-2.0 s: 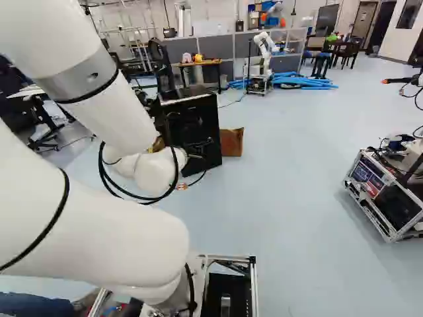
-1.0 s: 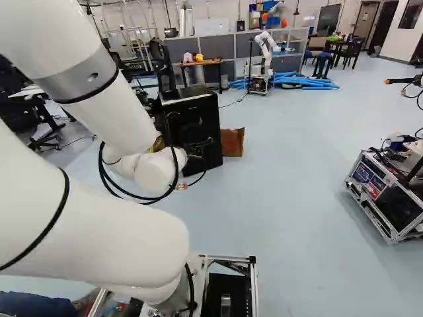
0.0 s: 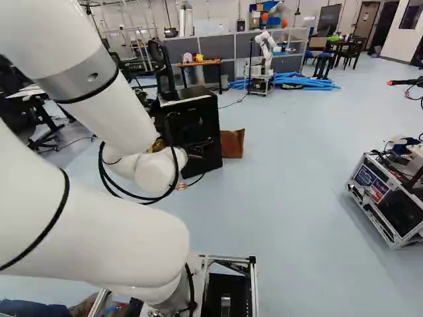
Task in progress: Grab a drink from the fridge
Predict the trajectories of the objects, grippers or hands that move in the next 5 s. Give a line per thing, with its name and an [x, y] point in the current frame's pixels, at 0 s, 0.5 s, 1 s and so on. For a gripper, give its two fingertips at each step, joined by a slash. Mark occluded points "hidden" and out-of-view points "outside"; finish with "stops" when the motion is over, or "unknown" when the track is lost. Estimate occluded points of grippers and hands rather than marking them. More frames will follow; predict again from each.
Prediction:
black mini fridge door: [194, 137] [194, 139] [193, 142] [194, 144] [202, 146] [209, 148] [218, 150] [226, 153] [234, 156] [239, 159] [238, 163]

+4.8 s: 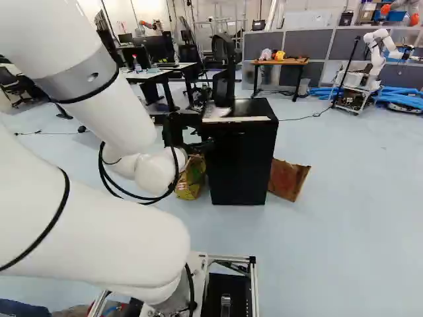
black gripper with orange fingertips: [213, 139]/[184, 132] [213, 139]/[184, 132] [213, 139]/[184, 132] [213, 139]/[184, 132] [211, 138]/[182, 131] [207, 139]/[179, 131] [204, 141]/[175, 133] [201, 144]/[172, 136] [199, 146]/[170, 137] stops

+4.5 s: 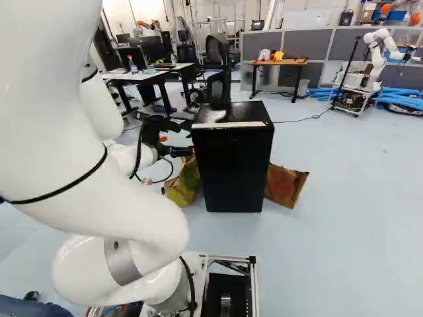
black gripper with orange fingertips: [196, 148]/[168, 138] [196, 148]/[170, 138] [196, 148]/[172, 139] [196, 149]/[174, 139] [197, 145]/[177, 135] [197, 143]/[178, 133] [197, 142]/[179, 132] [198, 141]/[179, 131] [198, 141]/[180, 131] [200, 142]/[182, 131] [202, 142]/[187, 131]

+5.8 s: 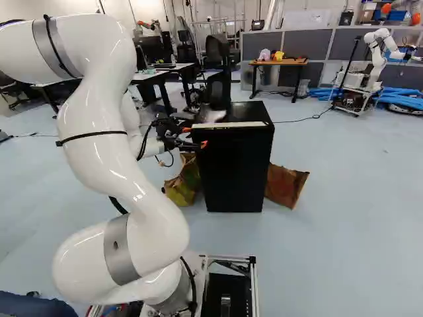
black mini fridge door: [233, 168] [233, 168] [233, 168] [233, 168] [234, 168] [234, 168] [234, 171] [234, 175] [236, 179] [239, 183] [245, 186]
black gripper with orange fingertips: [208, 142]/[192, 129] [208, 143]/[192, 131] [207, 142]/[192, 130] [206, 142]/[192, 130] [208, 142]/[193, 130] [210, 143]/[195, 130] [214, 147]/[200, 132] [217, 152]/[205, 137] [221, 160]/[209, 143] [226, 171]/[216, 151] [234, 185]/[226, 161]

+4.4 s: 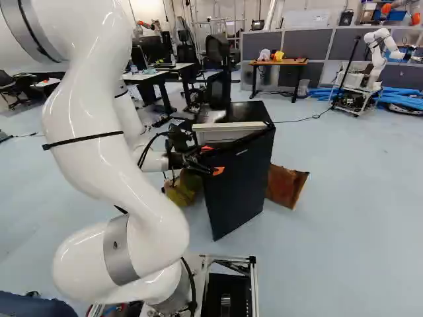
black mini fridge door: [238, 182] [243, 186] [249, 189] [257, 192] [266, 195] [276, 197] [287, 197] [296, 196] [303, 195] stops
black gripper with orange fingertips: [224, 168]/[213, 149] [232, 182]/[224, 159] [240, 197]/[234, 170] [249, 208]/[248, 177] [259, 212]/[266, 179] [272, 211]/[285, 178] [288, 207]/[304, 175] [303, 203]/[319, 172] [317, 199]/[330, 167] [319, 191]/[320, 159] [312, 182]/[302, 151]

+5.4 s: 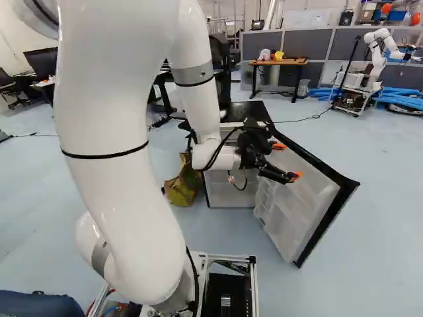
black gripper with orange fingertips: [303, 174]/[286, 147] [286, 166]/[262, 144] [276, 160]/[245, 146] [265, 158]/[234, 147] [254, 155]/[223, 148] [243, 153]/[213, 149] [242, 154]/[214, 150] [242, 156]/[216, 151] [241, 157]/[218, 152] [243, 158]/[221, 154] [246, 158]/[226, 155]

